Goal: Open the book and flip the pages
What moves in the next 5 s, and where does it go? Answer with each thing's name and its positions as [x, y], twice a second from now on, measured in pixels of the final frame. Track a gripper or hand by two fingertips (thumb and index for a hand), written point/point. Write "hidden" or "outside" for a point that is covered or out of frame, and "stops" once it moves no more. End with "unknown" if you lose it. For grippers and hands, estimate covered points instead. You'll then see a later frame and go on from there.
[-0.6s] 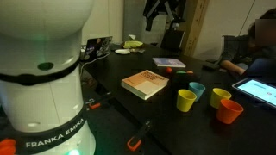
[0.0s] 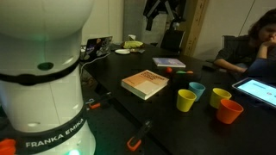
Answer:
orange and cream book: [144, 84] [144, 84] [144, 84] [144, 84] [144, 84] [144, 84] [144, 84] [144, 84] [144, 82] [144, 80] [140, 77]
human hand on the left: [247, 69]/[247, 73] [247, 69]/[247, 73] [247, 69]/[247, 73] [248, 69]/[247, 73] [248, 69]/[247, 73] [248, 69]/[247, 73] [248, 69]/[247, 73] [248, 69]/[247, 73] [235, 67]/[232, 70] [220, 64]/[214, 66] [216, 59]/[210, 59]
human hand on the right: [270, 40]/[274, 37] [269, 40]/[274, 36] [269, 40]/[274, 36] [269, 40]/[273, 36] [269, 40]/[274, 36] [269, 40]/[274, 36] [269, 40]/[274, 36] [269, 40]/[274, 36] [247, 51]/[247, 49] [220, 64]/[214, 65] [217, 64]/[211, 68]
gripper: [171, 35]/[150, 31] [166, 48]/[147, 43] [165, 73]/[149, 65] [161, 92]/[150, 81] [154, 93]/[146, 81] [149, 94]/[141, 83] [149, 93]/[140, 82] [151, 90]/[140, 80] [151, 80]/[140, 72] [146, 69]/[138, 60] [135, 59]/[128, 50]

